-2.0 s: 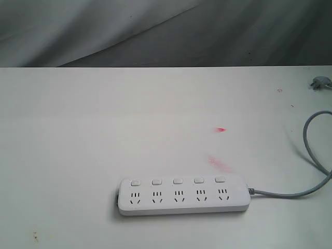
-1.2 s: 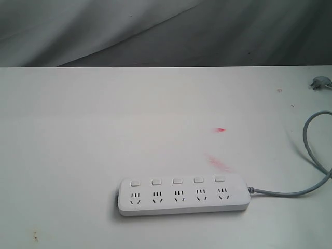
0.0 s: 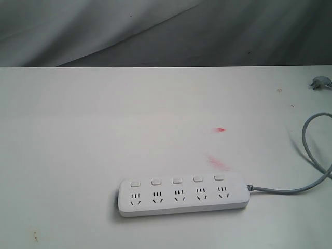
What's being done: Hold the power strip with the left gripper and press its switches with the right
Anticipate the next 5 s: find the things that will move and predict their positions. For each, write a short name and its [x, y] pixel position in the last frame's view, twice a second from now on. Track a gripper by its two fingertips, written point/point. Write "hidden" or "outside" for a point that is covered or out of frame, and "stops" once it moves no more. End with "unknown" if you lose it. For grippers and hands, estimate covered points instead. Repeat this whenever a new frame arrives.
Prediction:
robot's left gripper: outside [12, 104]/[12, 104] [12, 108]/[12, 109] [40, 125]/[40, 142] [90, 155]/[77, 196] [121, 165]/[113, 200] [131, 167]/[128, 202] stops

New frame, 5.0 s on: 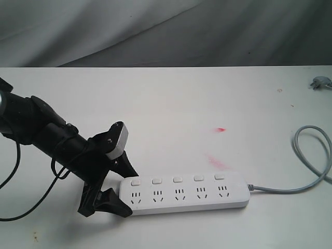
robot's right gripper: outside outside [291, 22]/[291, 22] [207, 102]/[213, 91] [172, 129]/[179, 109] [144, 149]/[153, 130] [128, 171]/[132, 144] [130, 175]/[132, 147] [130, 176]/[132, 148] [130, 183]/[133, 156] [134, 186]/[136, 159]

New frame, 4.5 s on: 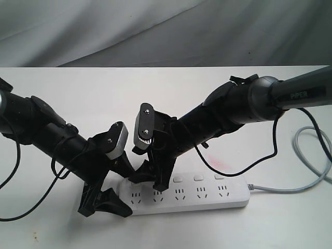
robot's right gripper: [130, 183]/[133, 156] [134, 186]/[136, 159] [129, 185]/[132, 157] [144, 153]/[146, 125] [150, 174]/[151, 147] [153, 177]/[153, 150] [152, 183]/[153, 157] [154, 179]/[156, 153] [169, 157]/[173, 132] [171, 174]/[175, 150] [170, 181]/[174, 157]

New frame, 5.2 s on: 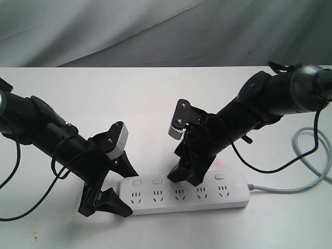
robot's right gripper: [172, 182]/[177, 159] [176, 171]/[183, 147] [194, 175]/[200, 152] [195, 179]/[201, 157] [193, 181]/[200, 160] [209, 159]/[218, 137] [213, 171]/[222, 148] [216, 176]/[225, 153] [215, 180]/[226, 159] [239, 54]/[268, 37] outside

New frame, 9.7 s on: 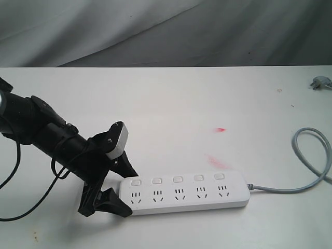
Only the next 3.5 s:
robot's left gripper: [131, 170]/[128, 200] [124, 156]/[132, 188] [97, 53]/[98, 54] outside outside outside outside outside

